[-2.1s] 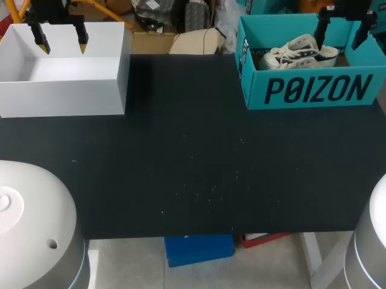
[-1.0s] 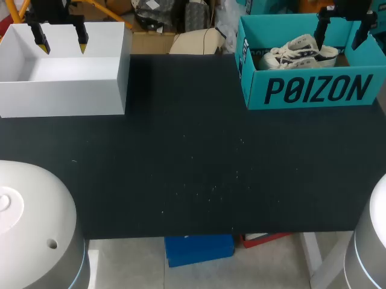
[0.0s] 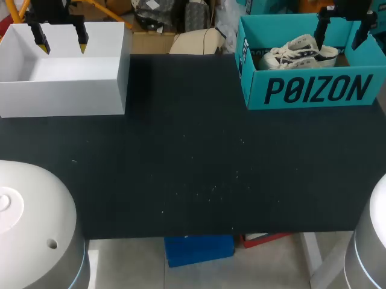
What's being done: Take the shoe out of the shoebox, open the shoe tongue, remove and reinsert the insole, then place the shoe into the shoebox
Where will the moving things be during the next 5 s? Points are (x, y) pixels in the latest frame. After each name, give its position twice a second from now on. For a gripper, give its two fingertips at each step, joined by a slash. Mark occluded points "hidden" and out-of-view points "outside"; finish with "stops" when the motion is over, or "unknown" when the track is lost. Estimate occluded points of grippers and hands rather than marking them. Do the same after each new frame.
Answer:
black and white canvas sneaker: (303, 72) (303, 72) (303, 72) (303, 72) (303, 72) (303, 72) (304, 69) (306, 64) (308, 59) (310, 43) (298, 35)
robot's right gripper: (320, 49)/(351, 49) (311, 51)/(337, 43) (317, 55)/(332, 39) (324, 51)/(323, 34) (314, 54)/(311, 46) (312, 63)/(309, 57) (305, 71)/(304, 66) (302, 78)/(301, 75) (308, 66)/(307, 66) (314, 32)/(314, 32) (301, 17)/(301, 16)

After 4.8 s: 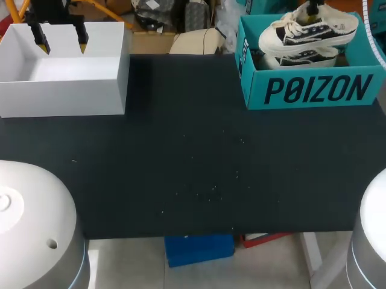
black and white canvas sneaker: (308, 32) (283, 39) (260, 72) (238, 102) (216, 123) (197, 137) (185, 141) (178, 143) stops
robot's right gripper: (309, 21)/(309, 21) (285, 27)/(285, 27) (255, 71)/(255, 71) (243, 91)/(243, 90) (226, 116)/(225, 116) (192, 128)/(192, 127) (181, 135)/(181, 132) (178, 129)/(177, 108) (208, 130)/(201, 107) (214, 130)/(207, 107) (214, 130)/(207, 107)

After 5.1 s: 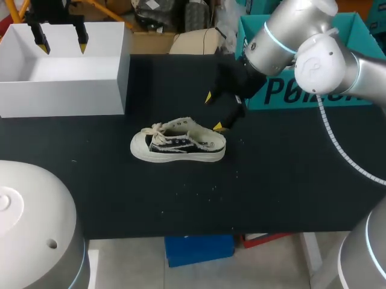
robot's left gripper: (49, 52)/(81, 52) (49, 52)/(81, 52) (49, 52)/(81, 52) (49, 52)/(81, 52) (49, 52)/(81, 52) (49, 52)/(81, 52) (49, 52)/(81, 52) (78, 50)/(111, 52) (101, 62)/(134, 66) (107, 69)/(140, 72) (141, 99)/(174, 104)
robot's right gripper: (214, 130)/(207, 107) (216, 132)/(211, 108) (224, 147)/(222, 123) (219, 153)/(218, 130) (211, 155)/(210, 133) (206, 160)/(206, 138) stops

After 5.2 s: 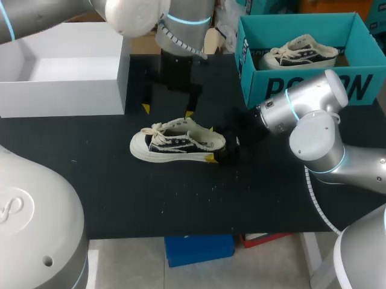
robot's left gripper: (150, 111)/(182, 117) (162, 123)/(192, 132) (163, 128)/(190, 139) (160, 129)/(185, 141) (170, 133)/(175, 136) (175, 127)/(176, 127) (157, 124)/(157, 124) (137, 122)/(146, 125) (116, 114)/(144, 124) (109, 120)/(137, 130) (106, 126)/(134, 137)

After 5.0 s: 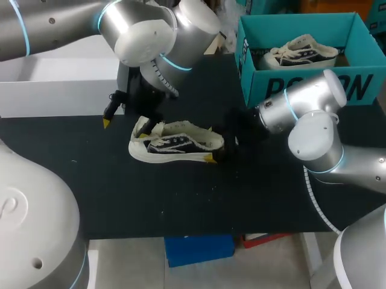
robot's left gripper: (106, 126)/(134, 137) (132, 100)/(151, 110) (154, 102)/(155, 102) (157, 103)/(157, 103) (162, 103)/(162, 103) (163, 112)/(163, 112) (172, 120)/(172, 120) (169, 118)/(169, 118) (180, 125)/(180, 125) (183, 138)/(183, 138) (183, 150)/(183, 150)

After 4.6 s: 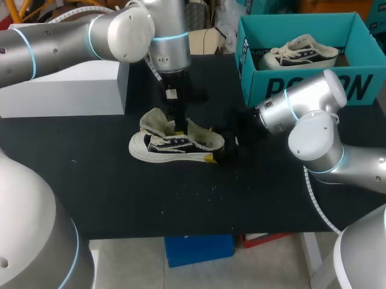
robot's left gripper: (184, 141)/(184, 141) (183, 151)/(183, 151) (183, 155)/(183, 155) (183, 157)/(183, 157) (184, 159)/(184, 159) (183, 156)/(182, 158) (182, 151)/(180, 158) (181, 148)/(179, 157) (181, 148)/(178, 156) (182, 141)/(179, 151) (180, 139)/(178, 146)

